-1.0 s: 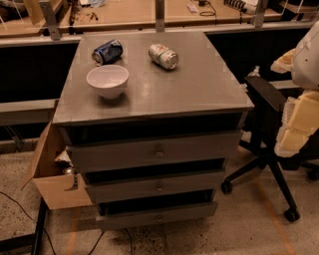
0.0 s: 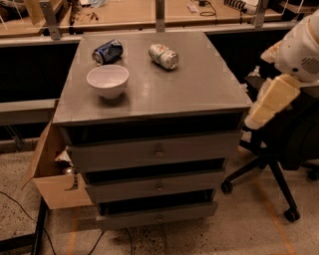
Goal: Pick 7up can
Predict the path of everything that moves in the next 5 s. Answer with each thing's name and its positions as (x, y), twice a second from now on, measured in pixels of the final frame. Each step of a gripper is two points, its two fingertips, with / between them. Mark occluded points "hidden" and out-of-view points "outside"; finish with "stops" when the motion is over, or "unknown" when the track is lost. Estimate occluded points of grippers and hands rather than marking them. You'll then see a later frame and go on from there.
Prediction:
robot gripper: (250, 124)/(263, 56) (228, 102)/(254, 48) (210, 92)/(247, 47) (200, 77)/(240, 42) (194, 76)/(235, 44) (190, 70)/(229, 44) (182, 66)/(220, 44) (173, 64)/(209, 44) (164, 64)/(199, 45) (157, 65)/(191, 46) (155, 63)/(182, 48)

